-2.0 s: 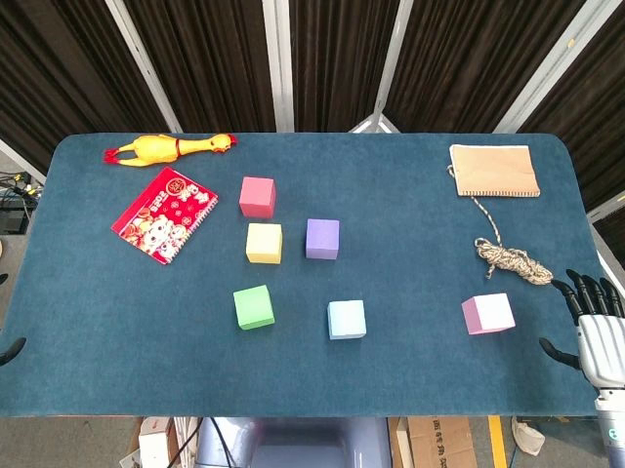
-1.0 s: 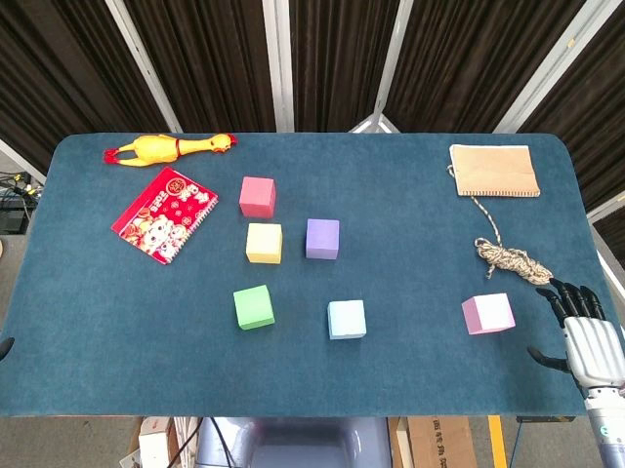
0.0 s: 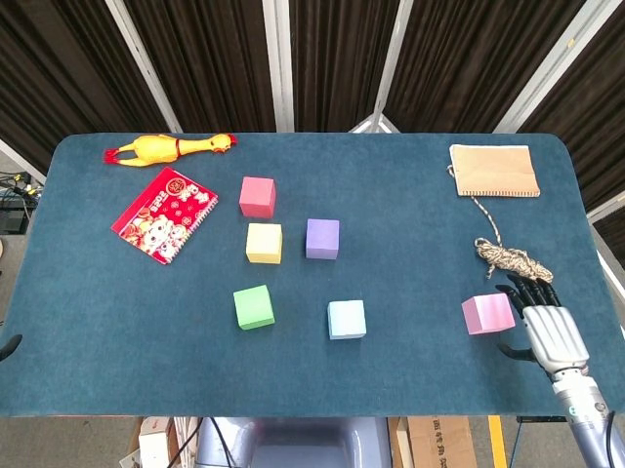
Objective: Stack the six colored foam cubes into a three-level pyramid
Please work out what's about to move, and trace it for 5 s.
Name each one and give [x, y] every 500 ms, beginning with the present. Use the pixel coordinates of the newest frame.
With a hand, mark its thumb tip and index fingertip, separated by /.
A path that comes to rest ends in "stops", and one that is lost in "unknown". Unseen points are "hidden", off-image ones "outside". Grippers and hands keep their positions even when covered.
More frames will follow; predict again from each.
left hand: [20, 335]/[0, 273] [26, 324]/[8, 261] [57, 287]/[51, 224] [109, 248]/[114, 191] [164, 249]/[173, 201] [200, 253]/[209, 209] [226, 260]/[235, 216] [247, 264]/[255, 219] [263, 264]/[272, 220] stops
right hand: [499, 345]/[496, 287] [503, 347]/[503, 288] [507, 350]/[509, 291] [513, 346]/[517, 290] [523, 341]/[530, 285] [527, 341]/[534, 285] [531, 340]/[539, 285] [538, 341]/[548, 285] [548, 341]/[561, 286] stops

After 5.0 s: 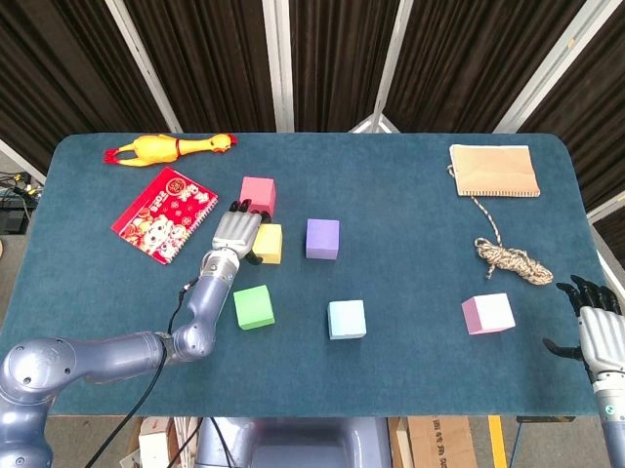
yellow foam cube: [264, 243] [265, 244] [268, 236] [280, 233] [287, 236] [291, 236] [293, 237] [297, 239] [304, 240] [308, 241] [309, 242]
purple foam cube: [322, 239] [322, 239] [322, 239] [322, 239] [323, 239] [324, 239] [326, 240] [329, 241] [337, 242] [341, 243] [342, 243]
left hand: [261, 260]/[270, 219] [264, 257]/[272, 220] [267, 250]/[273, 212] [280, 247]/[286, 209] [287, 249]/[292, 212] [291, 250]/[297, 212] [294, 252]/[299, 214] [298, 252]/[303, 215] [305, 254]/[310, 217] [309, 254]/[314, 218] [310, 255]/[314, 218]
right hand: [544, 339]/[557, 285] [547, 339]/[561, 285] [548, 338]/[562, 284] [553, 336]/[569, 282] [555, 335]/[571, 282] [555, 335]/[573, 281] [557, 334]/[576, 281] stops

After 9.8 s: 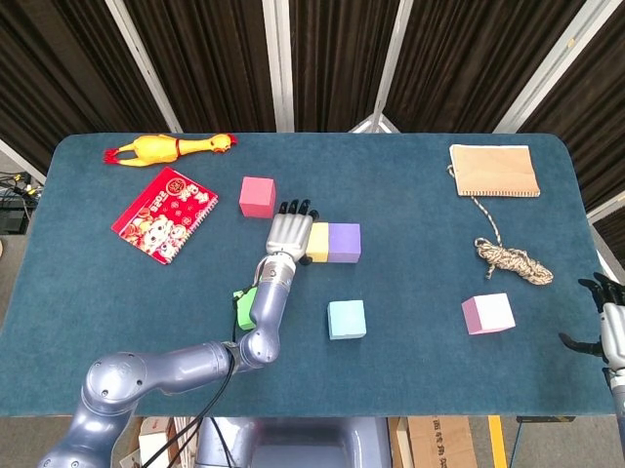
left hand: [311, 258]/[317, 215] [306, 253]/[314, 198] [264, 227]/[271, 167] [234, 210]/[240, 148] [229, 209]/[232, 150] [234, 214]/[238, 156] [244, 217]/[250, 164] [254, 219]/[260, 172] [258, 217]/[263, 175] [260, 215]/[264, 178] [266, 214]/[272, 179]
right hand: [560, 334]/[578, 281] [560, 334]/[578, 281] [561, 334]/[581, 280] [559, 333]/[578, 279] [551, 332]/[567, 277] [546, 333]/[561, 276] [548, 333]/[563, 277] [549, 332]/[566, 277] [549, 332]/[566, 277] [550, 332]/[567, 277] [553, 332]/[571, 277]

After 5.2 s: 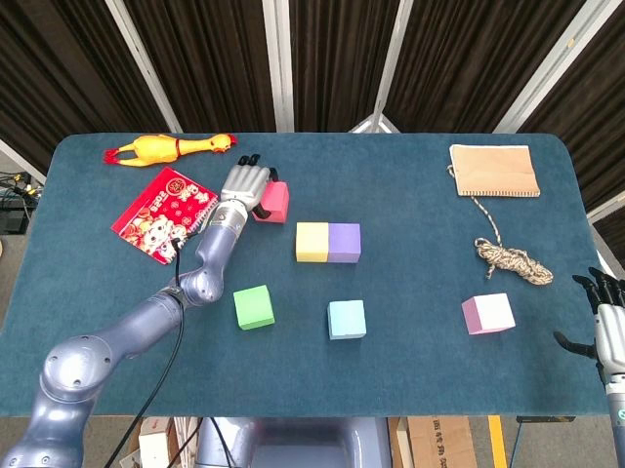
red foam cube: [270, 202] [262, 214] [259, 222] [266, 229] [272, 233] [276, 235] stops
left hand: [270, 214]/[276, 177] [261, 227]/[270, 190] [258, 233]/[267, 198] [265, 240]/[274, 205] [271, 244]/[279, 209] [275, 247]/[283, 212] [275, 248]/[284, 214] [275, 248]/[283, 213] [276, 250]/[282, 215] stops

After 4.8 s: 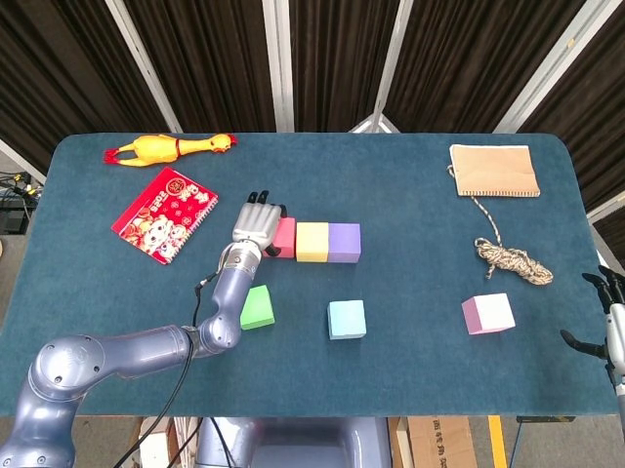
left hand: [280, 251]/[285, 214] [280, 252]/[285, 215] [280, 253]/[285, 216] [281, 254]/[287, 217] [279, 254]/[288, 206] [270, 253]/[282, 198] [238, 257]/[250, 208] [223, 269]/[234, 225] [230, 280]/[244, 233] [239, 286]/[254, 236] [238, 286]/[253, 240]

